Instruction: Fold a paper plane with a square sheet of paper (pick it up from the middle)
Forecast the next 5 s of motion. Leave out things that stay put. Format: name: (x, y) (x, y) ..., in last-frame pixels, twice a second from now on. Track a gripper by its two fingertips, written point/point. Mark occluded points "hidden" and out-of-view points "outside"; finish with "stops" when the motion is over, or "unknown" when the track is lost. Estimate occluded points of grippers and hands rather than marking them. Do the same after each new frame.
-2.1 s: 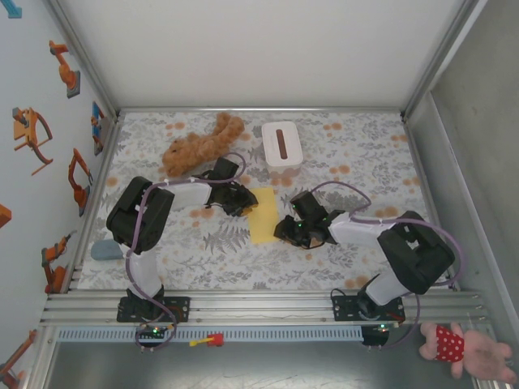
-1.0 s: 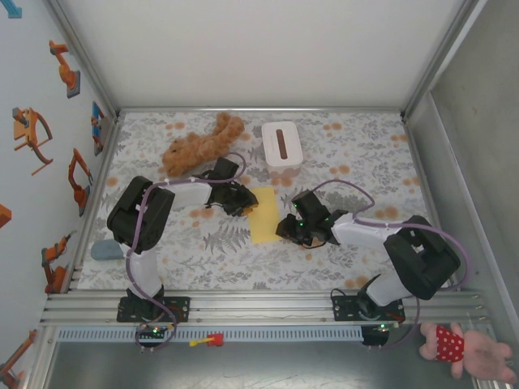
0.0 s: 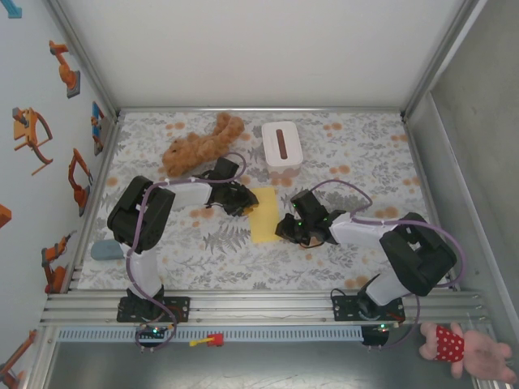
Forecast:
robot's right gripper: (277, 233)/(280, 235) (279, 234)/(279, 234) (278, 231)/(278, 231) (260, 220)/(260, 220) stops

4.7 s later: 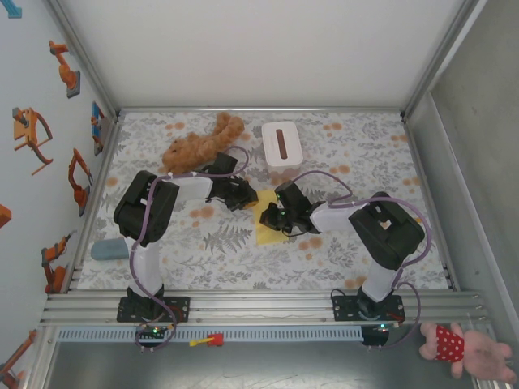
robot's left gripper: (256, 204)/(258, 203) (256, 205)/(258, 203) (256, 205)/(258, 203) (256, 205)/(258, 203) (256, 205)/(258, 203) (256, 204)/(258, 203) (240, 199)/(246, 195) (234, 204)/(241, 199) (240, 206)/(246, 202) (251, 213)/(251, 212) (257, 217)/(257, 217)

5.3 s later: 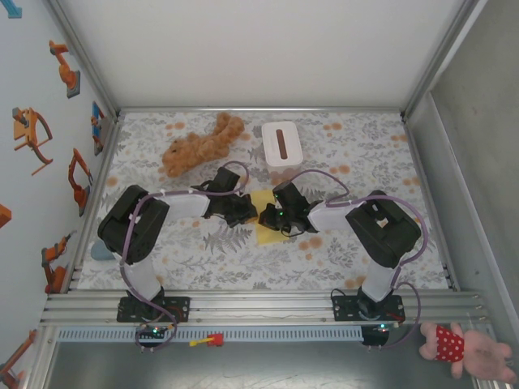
robot's left gripper: (257, 218)/(257, 218) (256, 220)/(256, 220) (256, 220)/(256, 220) (256, 220)/(256, 220) (254, 219)/(256, 218) (262, 232)/(264, 231) (264, 232)/(265, 232) (265, 234)/(265, 234) stops

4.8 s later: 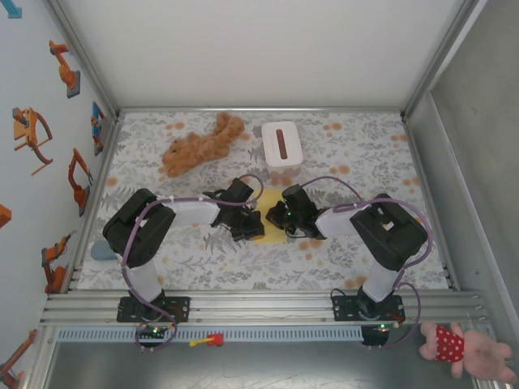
robot's left gripper: (263, 237)/(263, 237) (262, 238)/(262, 238) (253, 245)/(254, 244) (259, 234)/(259, 234) (257, 238)/(257, 238) stops
robot's right gripper: (268, 217)/(268, 217) (268, 218)/(269, 218) (268, 218)/(268, 218) (268, 218)/(268, 218) (268, 218)/(268, 218) (268, 217)/(268, 217) (263, 229)/(263, 229) (263, 229)/(263, 229) (263, 229)/(263, 229) (269, 222)/(269, 222) (290, 207)/(290, 207)

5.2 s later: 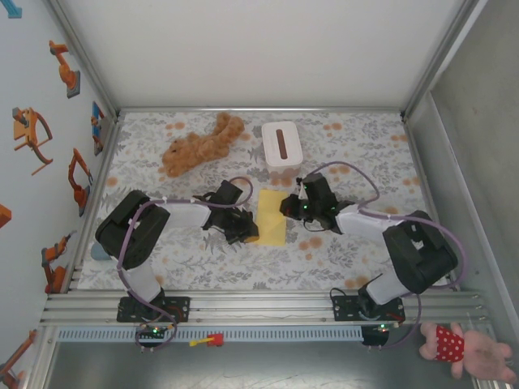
robot's left gripper: (258, 238)/(258, 238) (258, 238)/(258, 238) (265, 229)/(265, 229) (257, 241)/(257, 240) (246, 229)/(253, 227) (259, 214)/(267, 210) stops
robot's right gripper: (281, 208)/(281, 208) (270, 222)/(270, 222) (270, 221)/(270, 222) (270, 222)/(271, 222) (272, 209)/(277, 211) (283, 213)/(292, 217) (283, 214)/(290, 219) (280, 215)/(285, 220) (281, 218)/(285, 222) (278, 218)/(280, 220) (276, 216)/(278, 218)

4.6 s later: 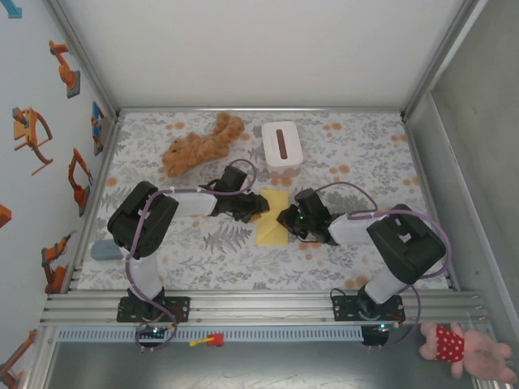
yellow folded paper: (273, 217) (273, 217) (273, 215) (267, 201) (254, 175) (253, 171) (247, 176) (242, 180) (237, 186) (234, 195) (230, 199)
robot's left gripper: (261, 216)/(269, 212) (261, 216)/(269, 211) (259, 215)/(267, 210) (233, 199)/(246, 189) (241, 190)/(249, 178) (246, 185)/(250, 179) (247, 183)/(248, 181) (242, 190)/(243, 189) (227, 190)/(229, 189) (219, 194)/(221, 195) (240, 196)/(241, 197)
robot's right gripper: (279, 219)/(281, 221) (275, 215)/(277, 216) (273, 217)/(273, 217) (269, 196)/(269, 196) (257, 174)/(257, 174) (257, 168)/(257, 168) (259, 170)/(259, 171) (271, 177)/(275, 182) (300, 174)/(308, 178) (314, 179)/(323, 184) (331, 183)/(340, 189)

